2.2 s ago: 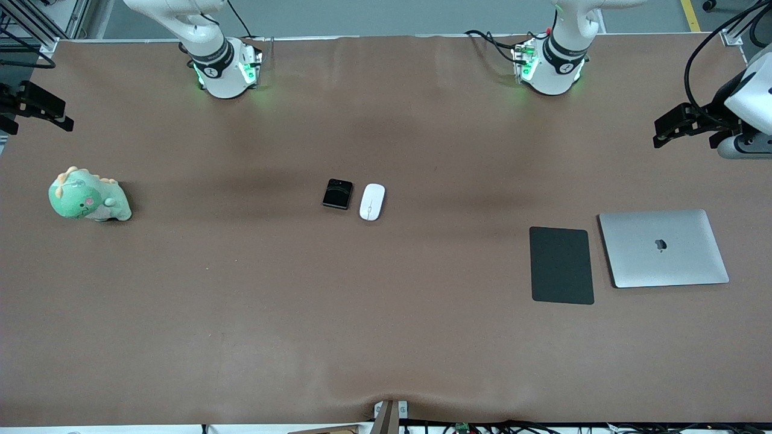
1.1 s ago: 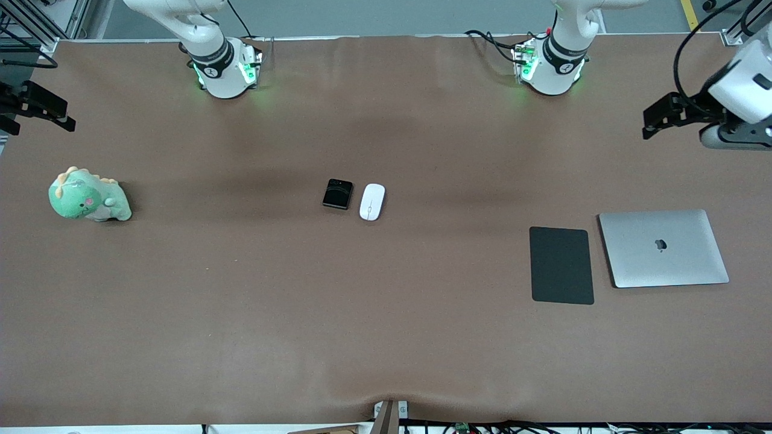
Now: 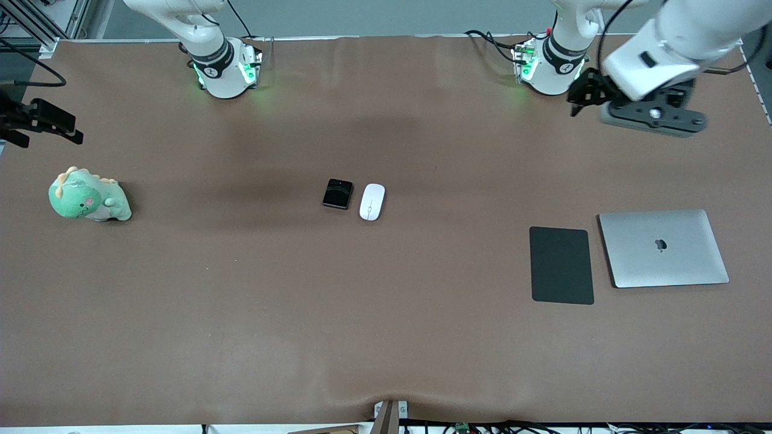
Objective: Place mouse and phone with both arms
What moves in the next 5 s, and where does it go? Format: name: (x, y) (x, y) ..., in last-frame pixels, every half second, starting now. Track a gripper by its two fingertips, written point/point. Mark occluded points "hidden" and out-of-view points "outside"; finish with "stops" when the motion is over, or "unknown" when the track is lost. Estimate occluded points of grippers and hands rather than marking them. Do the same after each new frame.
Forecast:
robot's left gripper: (575, 113)/(626, 123) (494, 101)/(540, 110) (427, 132)/(468, 138) (378, 167)/(414, 170) (363, 188)/(396, 193) (358, 197)/(389, 203) (359, 196)/(389, 203) (359, 203)/(388, 211) (358, 203)/(387, 211) (360, 204)/(386, 211) (365, 206)/(384, 210)
robot's right gripper: (30, 143)/(80, 140) (38, 158)/(86, 155) (50, 178)/(97, 176) (84, 205)/(127, 201) (110, 201)/(152, 194) (136, 207)/(175, 199) (154, 207)/(193, 201) (174, 206)/(212, 199) (185, 202)/(222, 194) (191, 200)/(227, 192) (202, 201)/(238, 194)

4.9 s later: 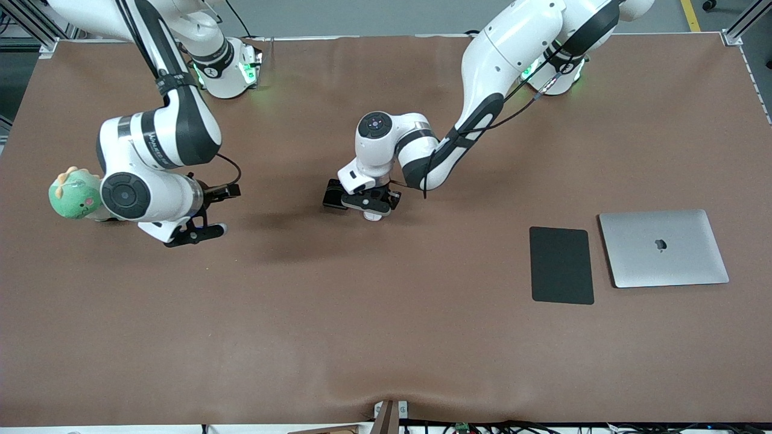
white computer mouse: (374, 201) (376, 205) (413, 237) (487, 274) (553, 271) (573, 263) (569, 264) (566, 265) stops
black folded phone: (338, 193) (338, 193) (338, 193) (338, 193) (338, 193) (338, 193) (334, 193) (326, 194) (318, 195) (287, 199) (234, 207)
robot's left gripper: (364, 206)/(383, 210) (365, 209)/(385, 212) (397, 241)/(419, 240) (471, 282)/(495, 278) (545, 281)/(570, 282) (577, 267)/(599, 269) (553, 273)/(573, 275) (553, 276)/(573, 278) (552, 277)/(583, 281) (562, 280)/(597, 284) (574, 271)/(611, 274)
robot's right gripper: (198, 201)/(234, 193) (233, 202)/(267, 197) (263, 196)/(295, 194) (297, 193)/(327, 193) (313, 192)/(343, 195) (318, 193)/(347, 198) (321, 193)/(350, 198) (323, 193)/(350, 198) (315, 190)/(339, 195) (274, 200)/(298, 204) (223, 209)/(248, 209)

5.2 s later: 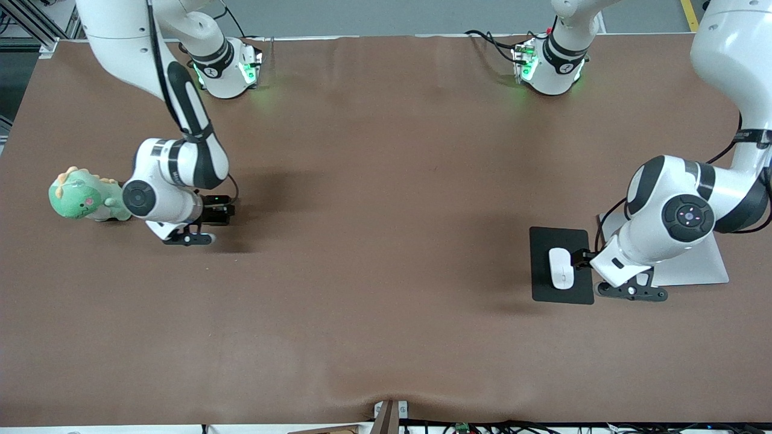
black folded phone: (215, 210) (201, 210) (188, 211) stops
robot's left gripper: (579, 268)/(618, 271) (595, 251)/(638, 255) (634, 196)/(681, 202) (650, 156)/(702, 162) (658, 144)/(711, 148) (681, 126)/(735, 127) (663, 141)/(716, 144) stops
robot's right gripper: (205, 212)/(230, 212) (179, 214)/(203, 214) (175, 214)/(199, 213) (173, 214)/(201, 211) (133, 217)/(166, 210) (68, 235)/(112, 225) (15, 248)/(68, 237) outside/(48, 207) (14, 166)/(63, 158) (22, 141)/(73, 132) (21, 142)/(73, 133)

